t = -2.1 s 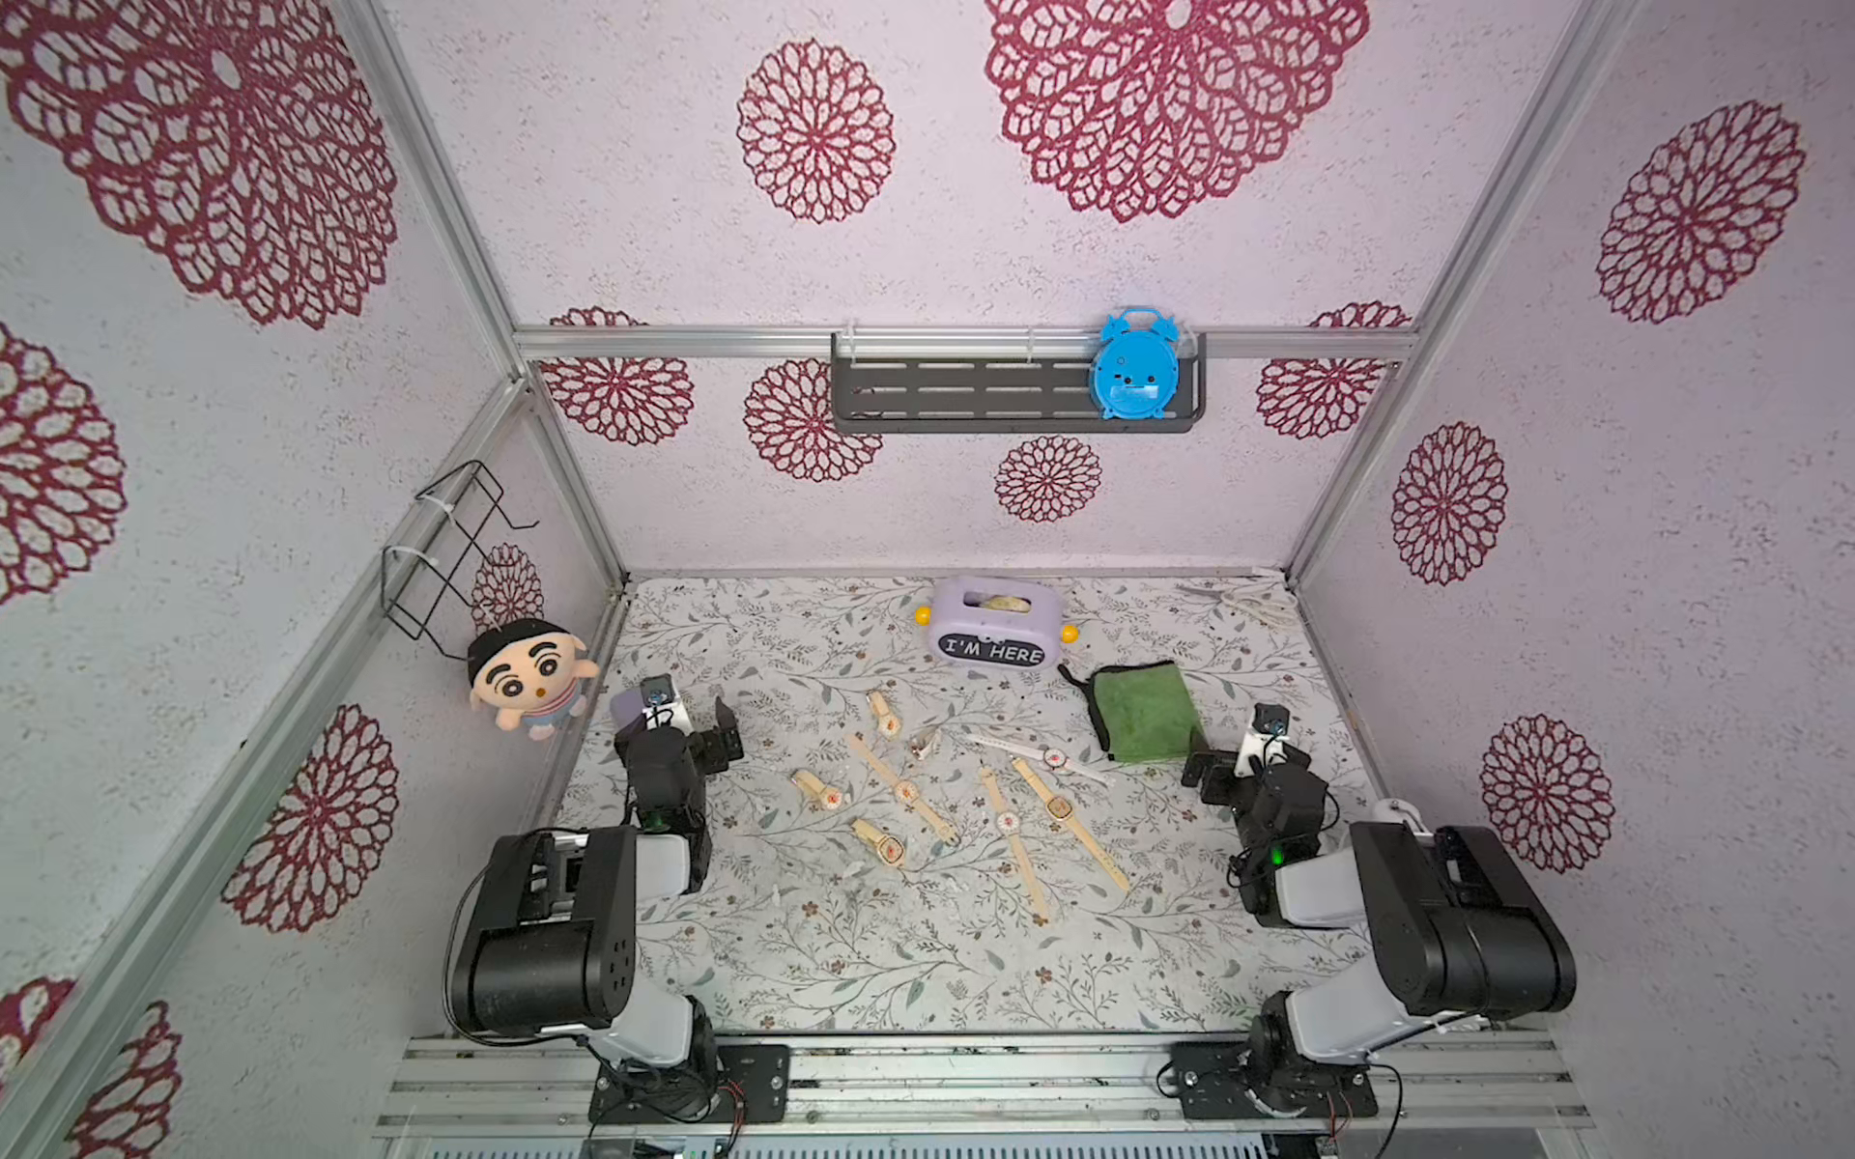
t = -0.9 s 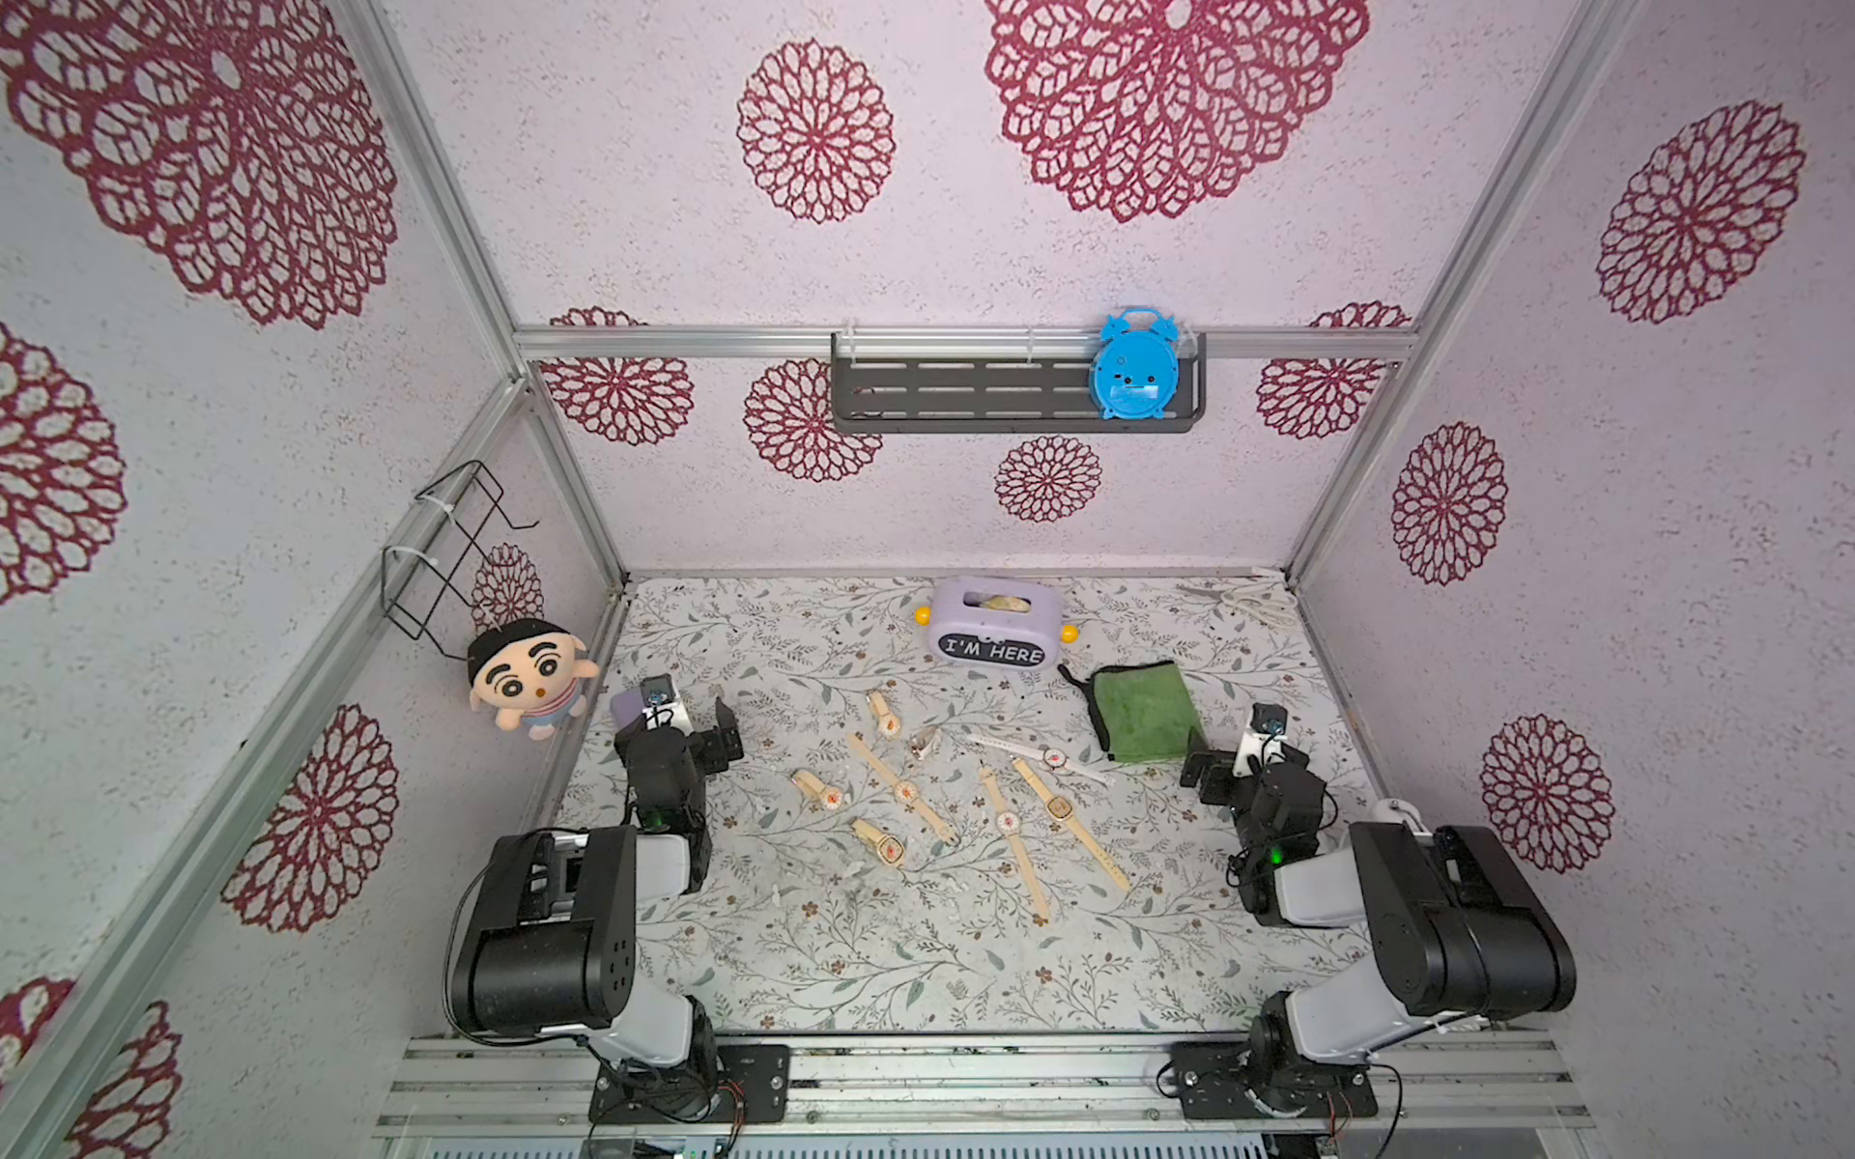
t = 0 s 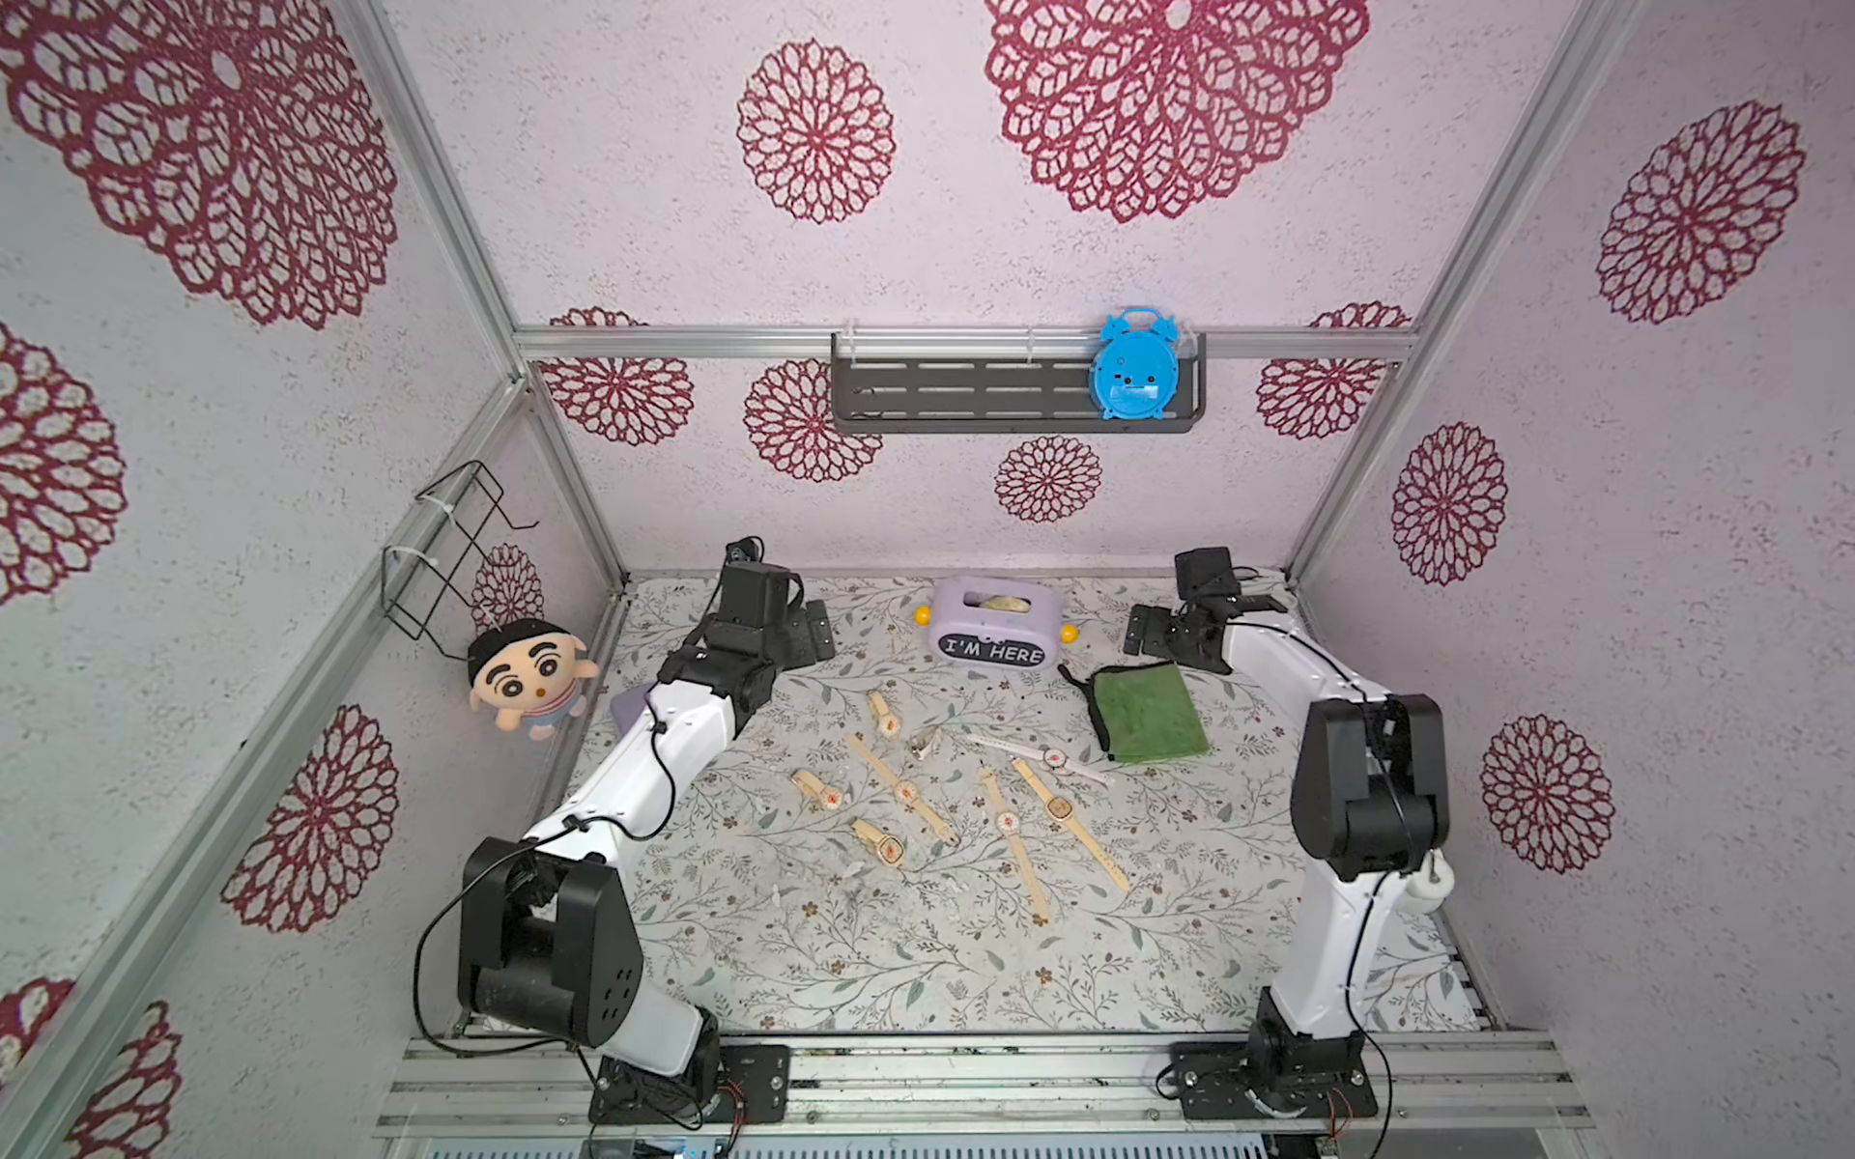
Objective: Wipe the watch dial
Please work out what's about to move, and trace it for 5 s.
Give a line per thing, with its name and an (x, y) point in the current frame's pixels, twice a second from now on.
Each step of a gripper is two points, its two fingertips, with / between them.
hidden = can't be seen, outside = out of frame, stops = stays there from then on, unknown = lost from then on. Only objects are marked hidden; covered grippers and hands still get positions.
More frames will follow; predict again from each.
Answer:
green cloth: (1139, 710) (1145, 713) (1145, 717) (1142, 735) (1122, 782) (1122, 784) (1121, 785) (1120, 783) (1115, 772) (1106, 748) (1093, 739)
robot's left gripper: (744, 634)/(816, 618) (833, 683)/(905, 672) (846, 694)/(918, 685) (833, 690)/(909, 683) (826, 712)/(901, 706) (823, 730)/(898, 724) (819, 734)/(894, 728) (814, 740)/(889, 730) (807, 786)/(875, 754) (796, 805)/(847, 754) (794, 811)/(831, 770)
robot's right gripper: (1134, 636)/(1200, 650) (1119, 697)/(1182, 709) (1137, 704)/(1162, 709) (1143, 721)/(1147, 722) (1097, 759)/(1165, 769) (1094, 787)/(1163, 795) (1103, 792)/(1134, 795) (1116, 790)/(1123, 790) (1129, 745)/(1136, 745) (1121, 735)/(1128, 735) (1100, 739)/(1106, 739)

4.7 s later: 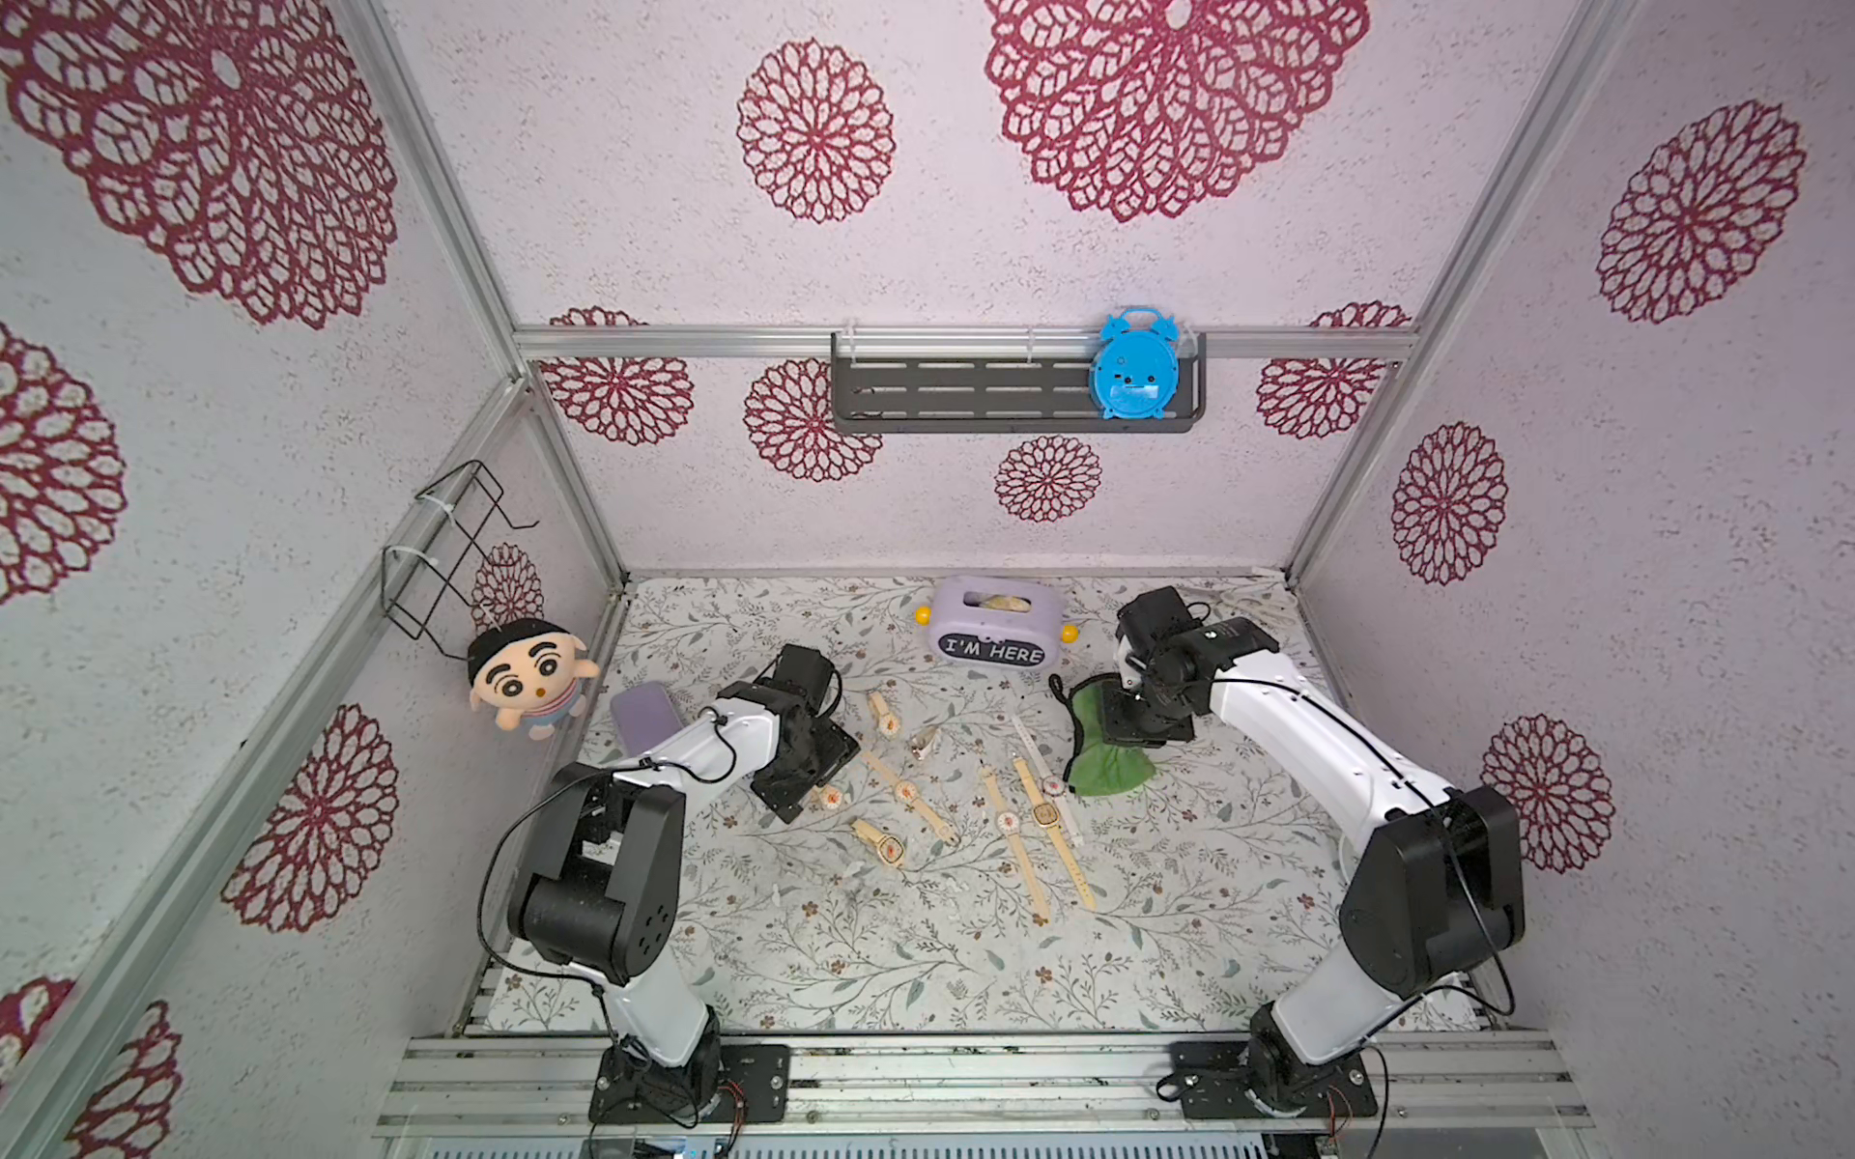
green cloth: (1101, 736) (1086, 741) (1069, 746) (1027, 736) (964, 721) (932, 703) (918, 685) (922, 686) (948, 709) (944, 718) (911, 708)
beige watch with orange dial rim: (823, 791) (823, 791) (827, 781) (837, 742) (862, 697) (878, 679) stops
robot's left gripper: (799, 807)/(841, 761) (797, 810)/(827, 777) (814, 789)/(822, 781) (822, 742)/(826, 738) (855, 680)/(858, 676) (881, 676)/(883, 672) (892, 666)/(894, 663) (890, 710)/(892, 707) (852, 693)/(853, 689) (861, 687)/(862, 683) (884, 679)/(886, 675)
robot's right gripper: (1110, 737)/(1117, 737) (1091, 743)/(1098, 743) (1075, 747)/(1082, 746) (1043, 742)/(1050, 742) (974, 717)/(979, 719) (913, 718)/(918, 719) (899, 698)/(904, 699) (929, 645)/(935, 646) (974, 689)/(980, 690) (945, 713)/(951, 713) (910, 700)/(915, 700)

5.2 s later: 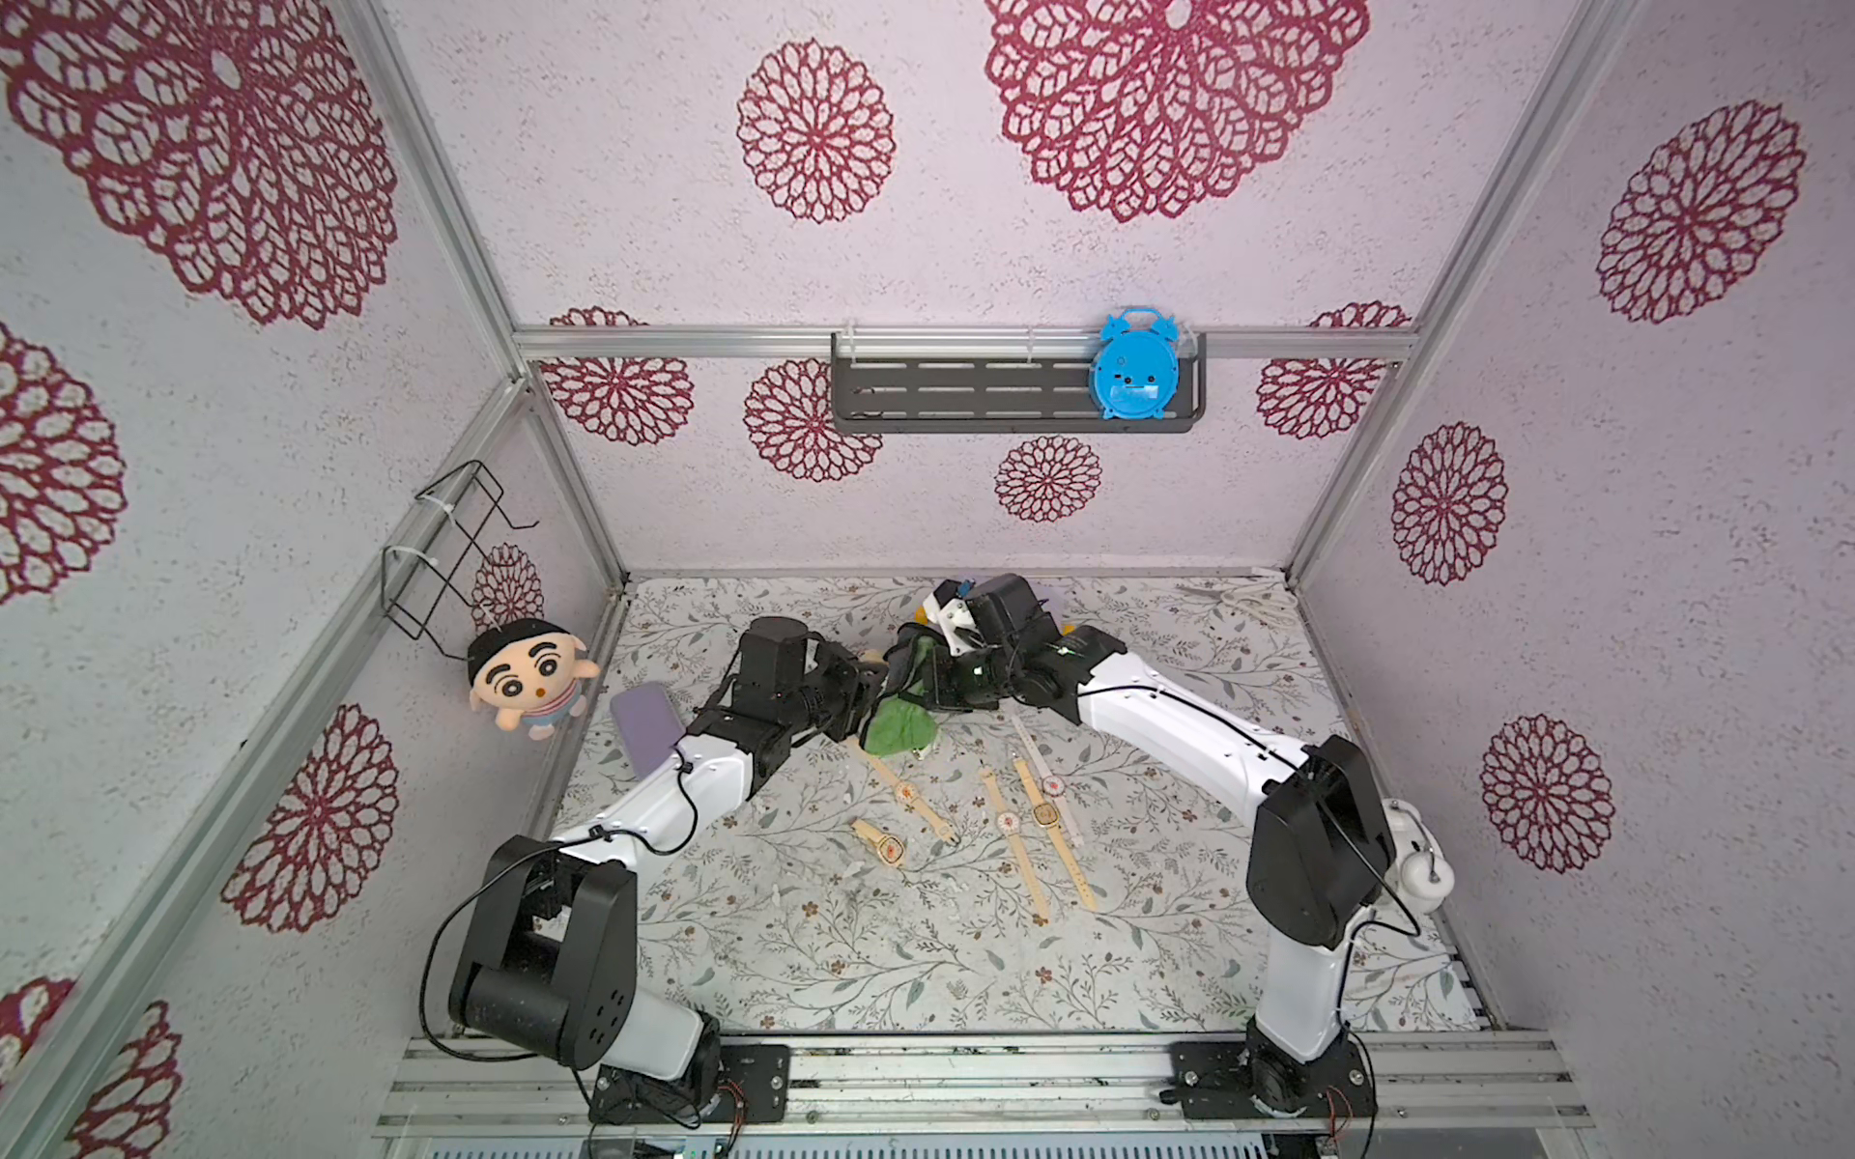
green cloth: (901, 704) (927, 635) (929, 669) (930, 704) (915, 711) (905, 691) (927, 644) (954, 675) (934, 722) (951, 683) (968, 643)
beige watch with orange dial rim: (875, 669) (890, 678) (876, 677) (863, 676) (877, 671) (887, 661) (894, 692) (878, 709) (882, 696) (899, 715) (916, 733)
robot's left gripper: (889, 675)/(891, 671) (889, 679)/(890, 675) (832, 680)/(833, 676) (842, 678)/(843, 674) (886, 676)/(887, 672) (894, 660)/(895, 657) (904, 725)/(906, 722) (874, 709)/(876, 705) (890, 694)/(891, 690) (919, 683)/(920, 679) (915, 732)/(917, 728)
robot's right gripper: (902, 692)/(907, 693) (929, 624)/(934, 626) (971, 637)/(976, 639) (936, 702)/(941, 703) (915, 707)/(920, 707) (900, 685)/(905, 686) (924, 623)/(929, 624) (961, 670)/(967, 671) (928, 719)/(933, 719) (925, 699)/(930, 699) (965, 634)/(970, 634)

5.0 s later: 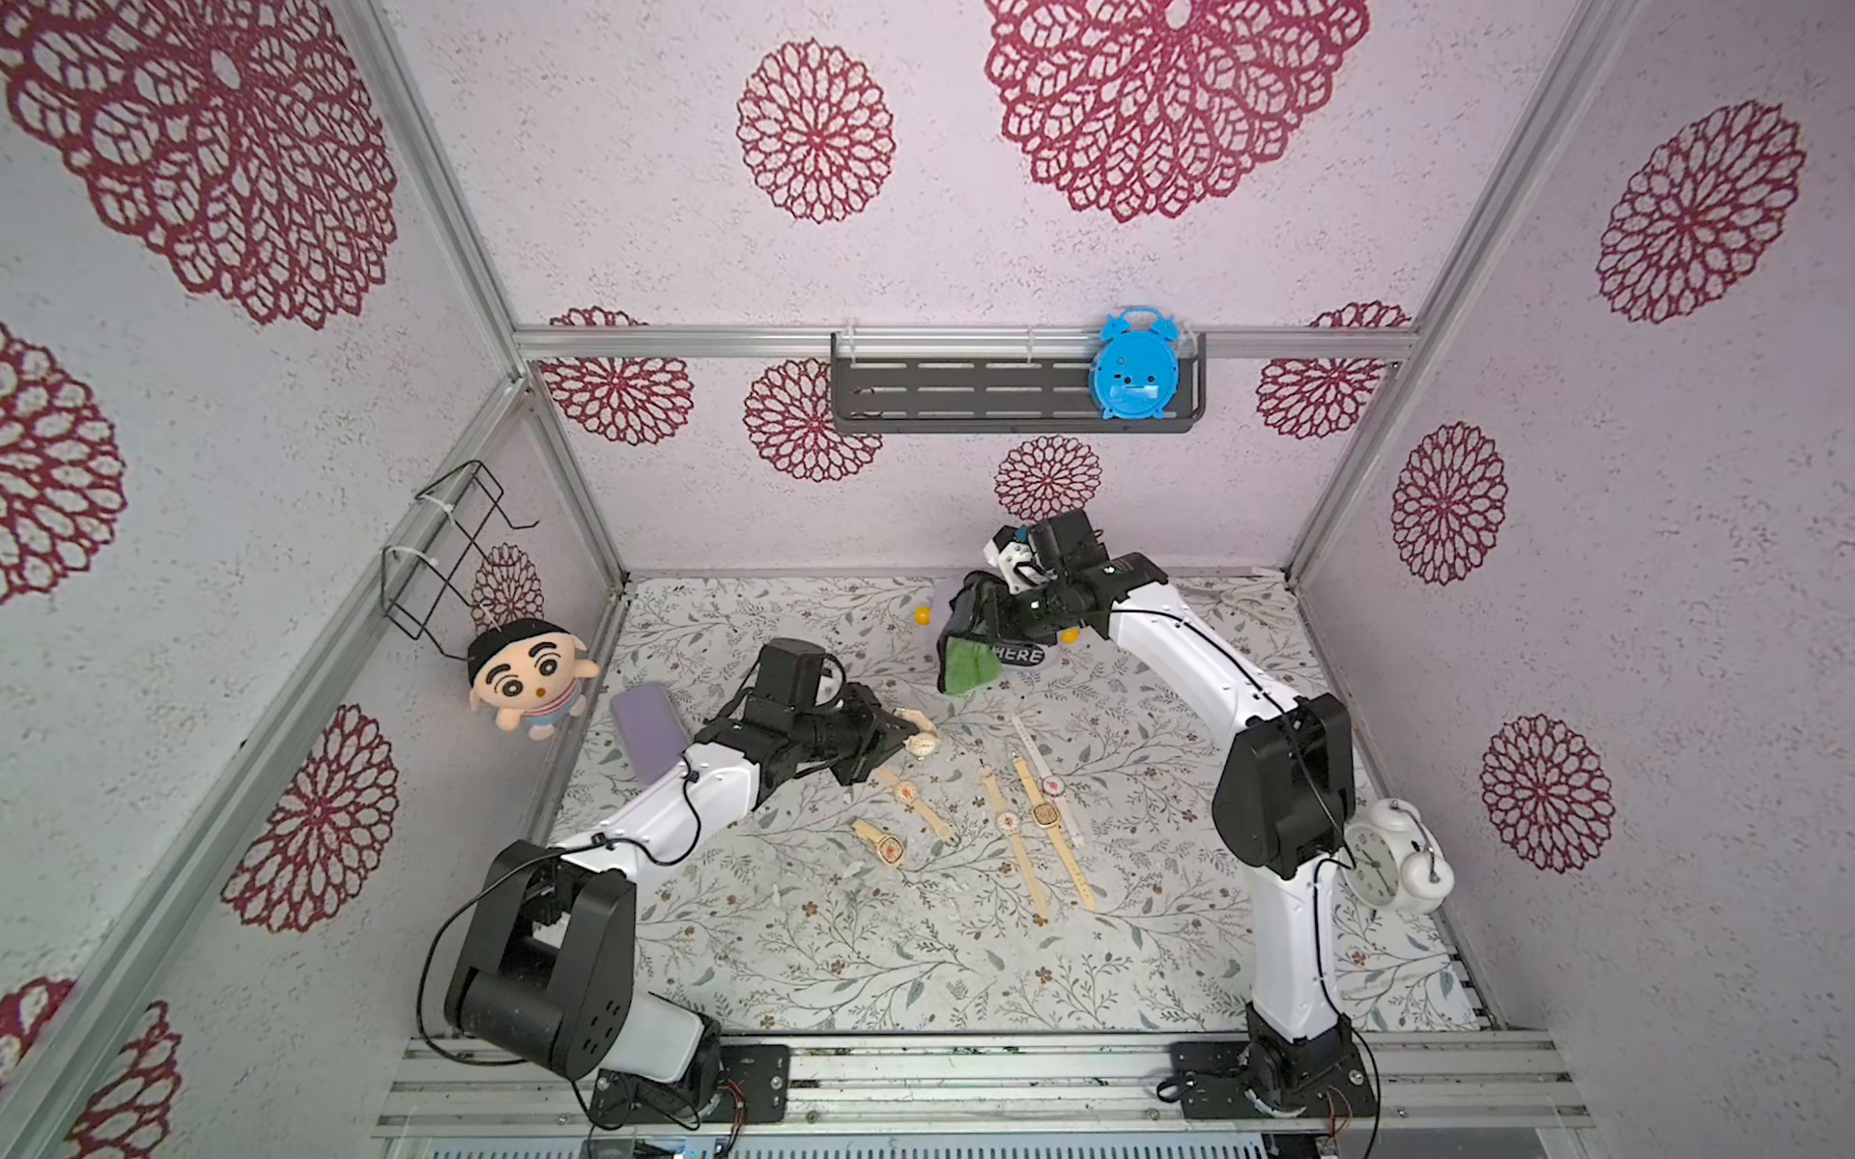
green cloth: (968, 643) (968, 662) (956, 690) (949, 702) (947, 709) (953, 713) (962, 719) (974, 726) (981, 727) stops
beige watch with orange dial rim: (916, 733) (853, 746) (799, 767) (777, 792) (769, 808) stops
robot's left gripper: (915, 732)/(917, 728) (852, 740)/(853, 736) (798, 761)/(800, 757) (763, 807)/(767, 803) (761, 816)/(776, 803) (740, 831)/(795, 787) (768, 810)/(823, 763) (820, 835)/(866, 778) (856, 839)/(886, 796) (869, 854)/(892, 822) (885, 838)/(888, 834)
robot's right gripper: (965, 633)/(970, 634) (984, 656)/(990, 657) (962, 675)/(967, 675) (941, 688)/(947, 688) (943, 697)/(948, 696) (947, 701)/(953, 700) (957, 710)/(962, 709) (974, 712)/(980, 711) (980, 712)/(985, 712) (985, 724)/(991, 724) (990, 723)/(996, 723)

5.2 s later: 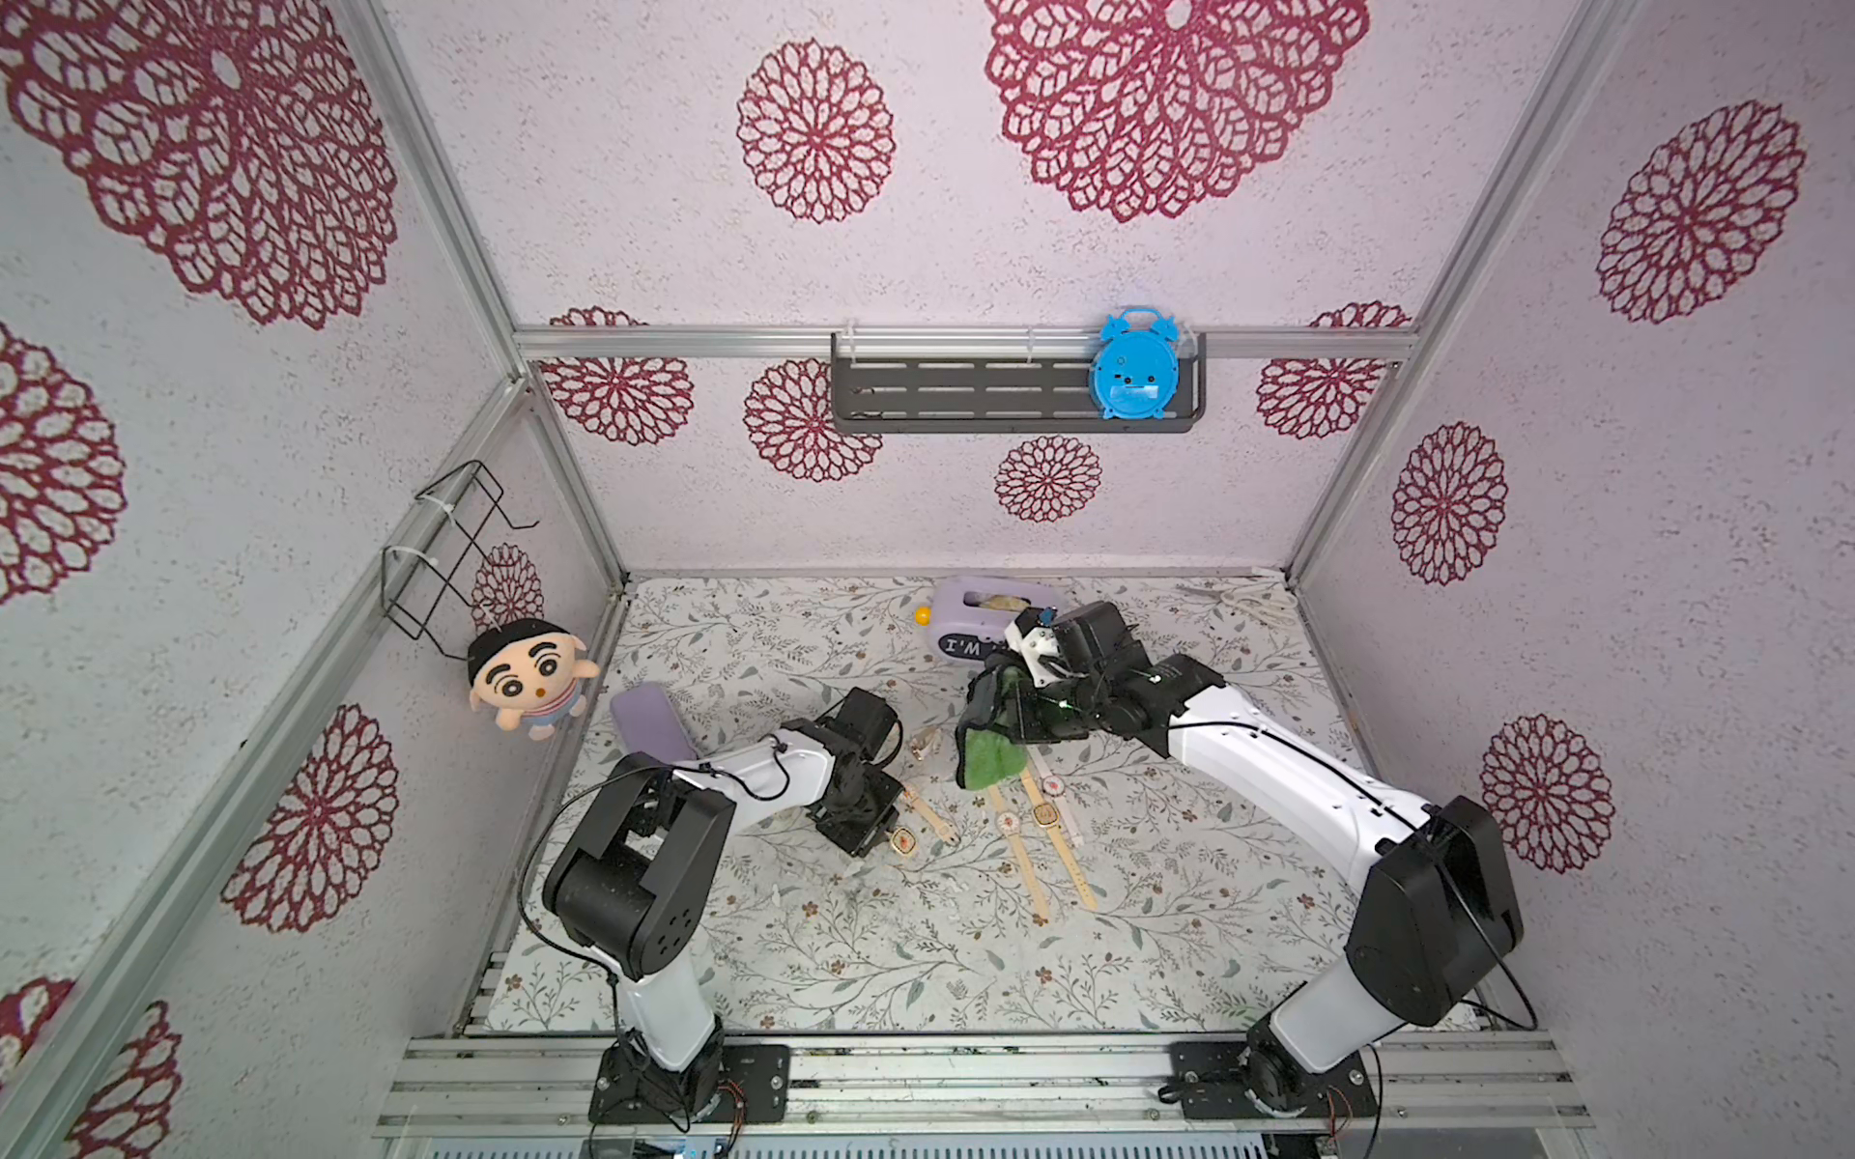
green cloth: (991, 733) (971, 748) (947, 760) (916, 768) (903, 740) (915, 702) (926, 709) (916, 744) (907, 763) (899, 758) (919, 727)
beige watch with folded strap: (893, 834) (891, 787) (889, 755) (887, 745) (887, 751) (886, 768) (873, 767) (874, 751) (876, 740) (878, 737) (891, 758)
robot's left gripper: (886, 838)/(889, 834) (888, 785)/(891, 782) (880, 743)/(883, 739) (882, 738)/(884, 734) (876, 732)/(879, 728) (880, 766)/(883, 762) (855, 763)/(857, 759) (857, 762)/(860, 758) (876, 734)/(878, 730) (873, 731)/(876, 727) (902, 776)/(904, 771)
robot's right gripper: (990, 721)/(995, 721) (979, 730)/(984, 731) (942, 749)/(947, 749) (913, 757)/(918, 757) (890, 741)/(895, 741) (908, 679)/(914, 680) (939, 693)/(945, 694) (921, 740)/(926, 741) (895, 759)/(900, 759) (883, 751)/(888, 751) (915, 686)/(919, 687)

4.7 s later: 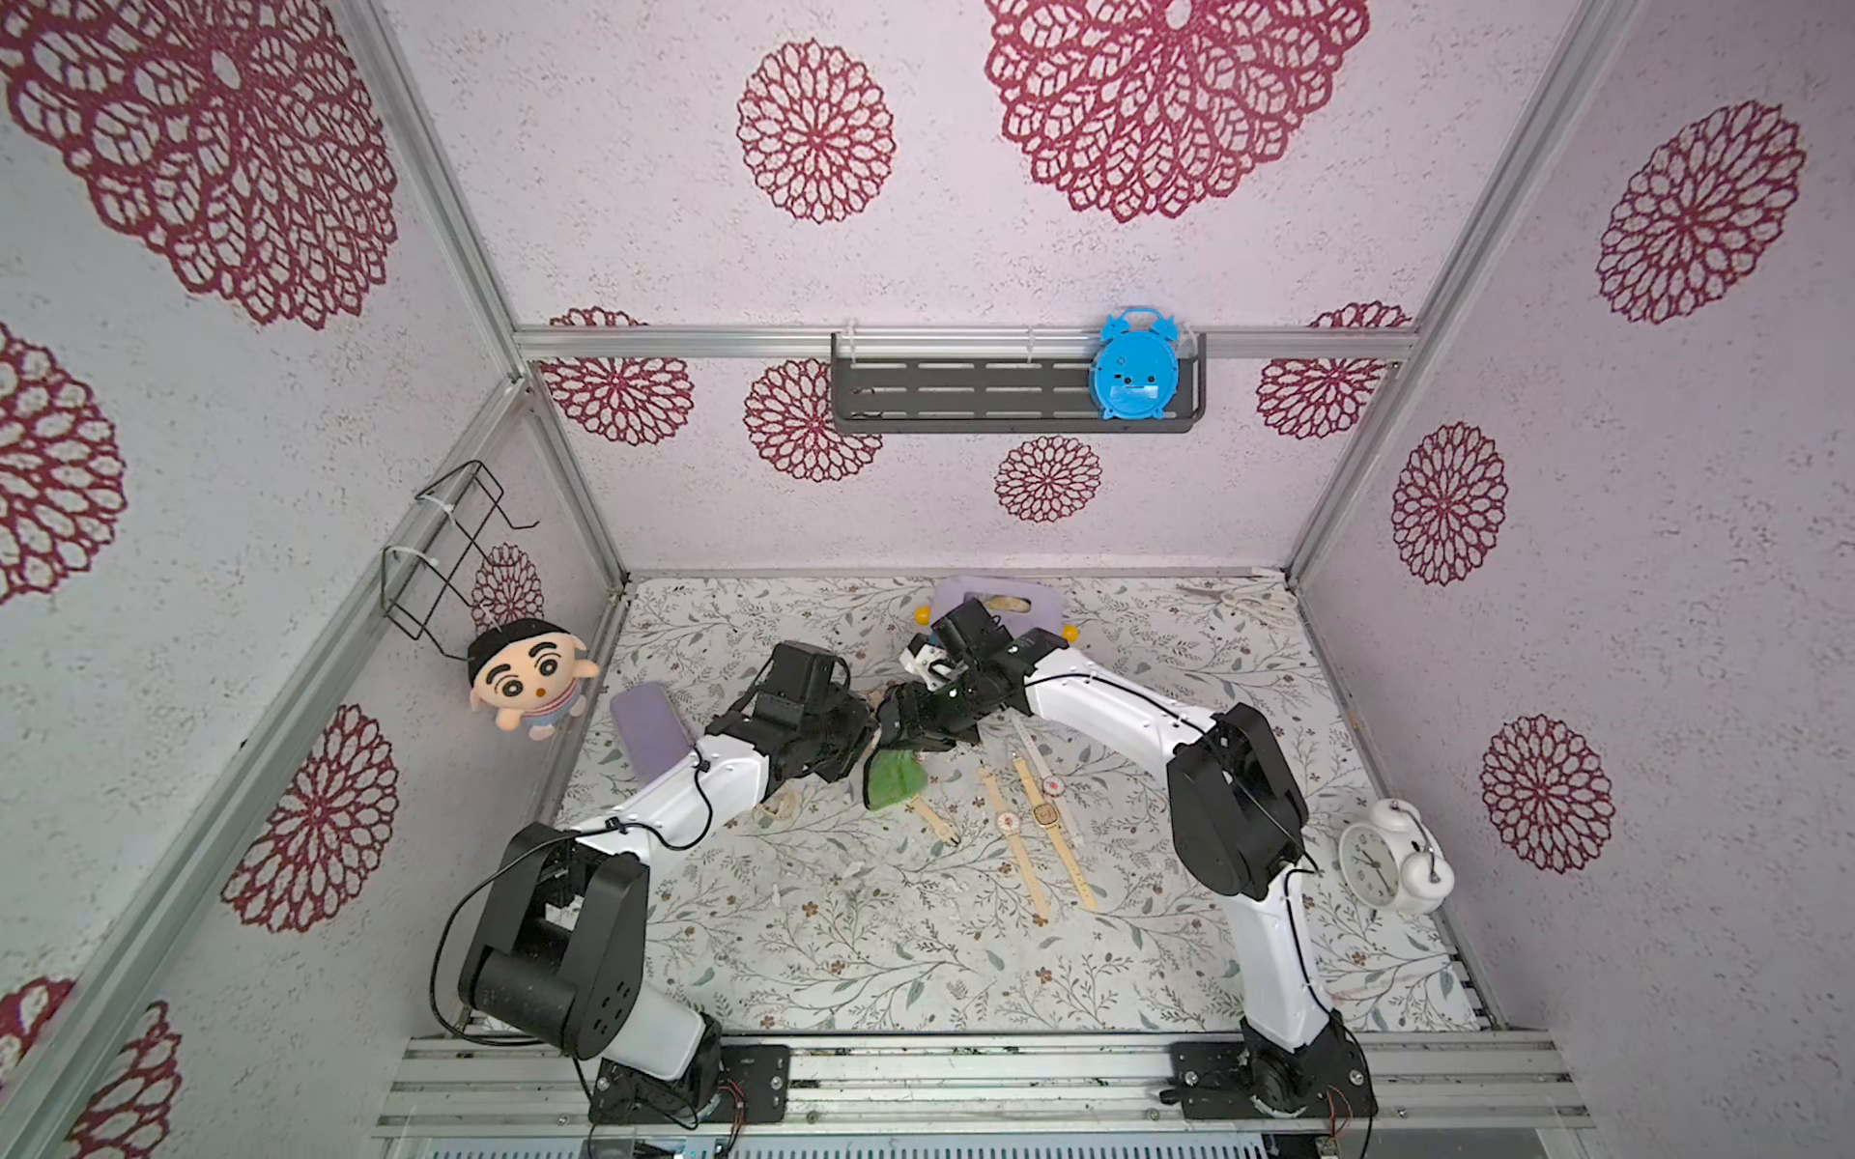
green cloth: (896, 756) (934, 708) (954, 727) (929, 758) (917, 764) (924, 748) (930, 748) (936, 748) (924, 762) (924, 741) (932, 696)
beige watch with folded strap: (878, 736) (900, 772) (896, 768) (891, 747) (892, 732) (892, 739) (884, 753) (875, 768) (884, 753) (892, 755) (900, 768)
robot's left gripper: (877, 732)/(880, 728) (904, 774)/(906, 770) (888, 759)/(890, 756) (889, 731)/(891, 727) (903, 719)/(905, 715) (904, 765)/(907, 761) (872, 769)/(874, 766) (870, 760)/(872, 756) (884, 739)/(886, 735) (891, 738)/(894, 734) (925, 770)/(928, 766)
robot's right gripper: (890, 741)/(895, 742) (938, 679)/(942, 680) (950, 714)/(955, 715) (917, 751)/(922, 751) (905, 749)/(910, 749) (935, 698)/(940, 699) (954, 703)/(958, 704) (932, 734)/(937, 735) (910, 747)/(915, 747) (904, 748)/(909, 748) (917, 682)/(922, 683)

